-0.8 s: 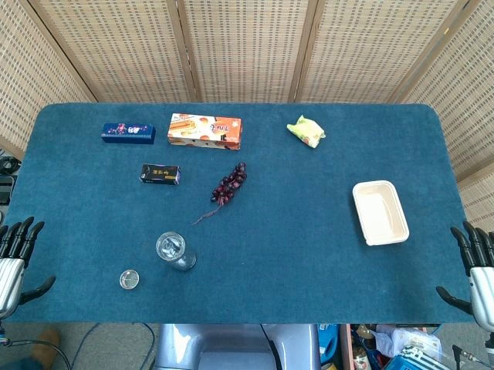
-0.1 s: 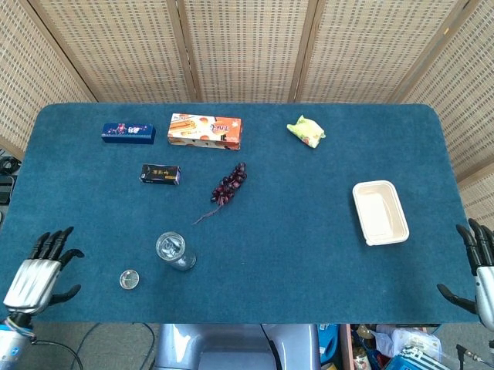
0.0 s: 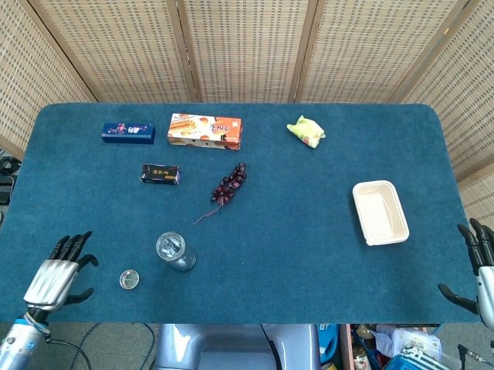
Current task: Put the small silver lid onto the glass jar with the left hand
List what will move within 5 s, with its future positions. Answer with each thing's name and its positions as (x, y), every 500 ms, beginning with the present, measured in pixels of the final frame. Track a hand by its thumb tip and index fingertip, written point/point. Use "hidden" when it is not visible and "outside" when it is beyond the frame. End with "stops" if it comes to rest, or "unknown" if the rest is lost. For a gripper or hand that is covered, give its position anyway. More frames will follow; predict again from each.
small round silver lid: (129, 279) (129, 279) (129, 279) (129, 279) (127, 278) (118, 258) (132, 238) (178, 237) (173, 240) (169, 244) (170, 246)
left robot hand: (93, 289)/(96, 264) (122, 287)/(126, 271) (126, 284)/(129, 274) (127, 282)/(130, 276) (124, 280)/(126, 275) (115, 259)/(117, 256) (129, 239)/(131, 235) (174, 237)/(176, 233) (169, 240)/(171, 236) (166, 242)/(167, 238) (163, 247)/(178, 211)

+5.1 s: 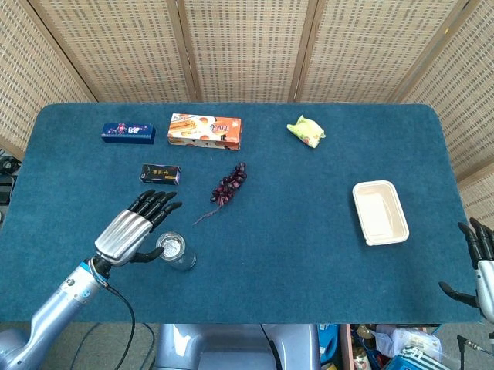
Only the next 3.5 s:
left robot hand: (163, 248)/(181, 203) (148, 246)/(163, 200) (137, 249)/(159, 242) (142, 253)/(163, 246) (144, 254)/(162, 247) (145, 253)/(162, 248) (133, 252)/(147, 235) (93, 261)/(91, 202)

